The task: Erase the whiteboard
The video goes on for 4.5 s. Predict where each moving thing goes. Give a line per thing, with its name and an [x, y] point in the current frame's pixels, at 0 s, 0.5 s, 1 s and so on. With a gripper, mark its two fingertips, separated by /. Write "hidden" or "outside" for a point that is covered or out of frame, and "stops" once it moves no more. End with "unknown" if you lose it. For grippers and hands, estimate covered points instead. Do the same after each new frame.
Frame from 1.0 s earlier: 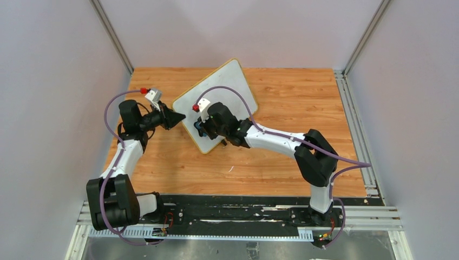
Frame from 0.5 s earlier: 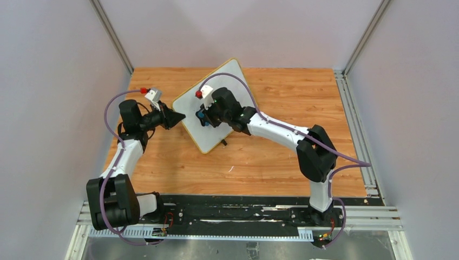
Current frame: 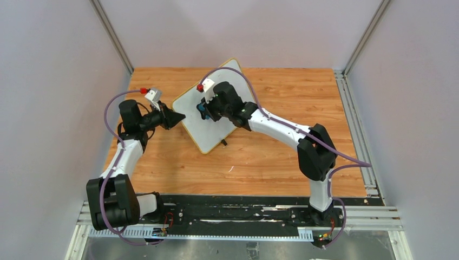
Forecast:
blue eraser: [203, 111] [191, 115] [204, 106] [232, 95] [267, 105] [299, 130] [296, 138] stops
robot's right gripper: [205, 111]/[205, 111] [191, 116]/[191, 116] [205, 106]/[205, 106] [233, 99]/[233, 98] [269, 94]/[270, 94] [302, 128]/[303, 128] [296, 137]/[300, 137] [293, 138]/[298, 138] [297, 130]/[303, 131] unknown

